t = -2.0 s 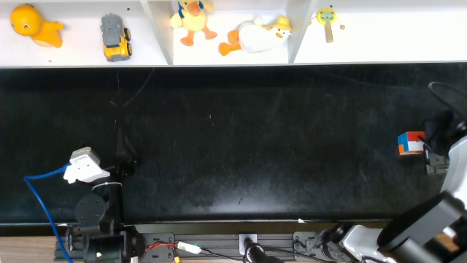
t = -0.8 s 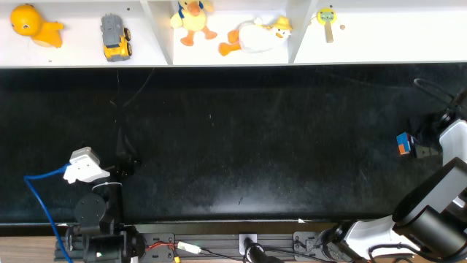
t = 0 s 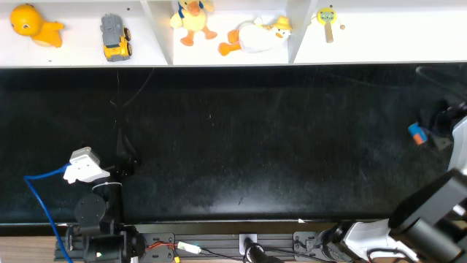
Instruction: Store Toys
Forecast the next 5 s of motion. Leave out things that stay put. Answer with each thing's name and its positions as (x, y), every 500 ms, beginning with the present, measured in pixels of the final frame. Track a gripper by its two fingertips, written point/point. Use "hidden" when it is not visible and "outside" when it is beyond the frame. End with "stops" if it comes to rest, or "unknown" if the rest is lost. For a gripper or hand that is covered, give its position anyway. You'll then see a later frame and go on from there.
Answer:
multicolored puzzle cube: (422, 131) (414, 76) (422, 47) (416, 42) (412, 37) (407, 34) (404, 34) stops
robot's right gripper: (420, 120)/(428, 132) (405, 70)/(420, 73) (411, 40)/(429, 38) (404, 43)/(420, 42) (401, 34)/(417, 33) (396, 31)/(411, 29) (388, 31)/(413, 30) (386, 35)/(417, 36) (402, 43)/(437, 53) (348, 67)/(382, 66) (288, 81)/(319, 66)

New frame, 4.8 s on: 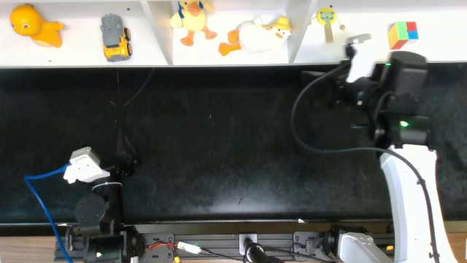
robot's right gripper: (299, 77)/(331, 65) (288, 79)/(319, 69) (300, 78)/(335, 71) (311, 94)/(353, 74) (312, 133)/(353, 120) (309, 137)/(348, 129) (313, 133)/(350, 129) stops

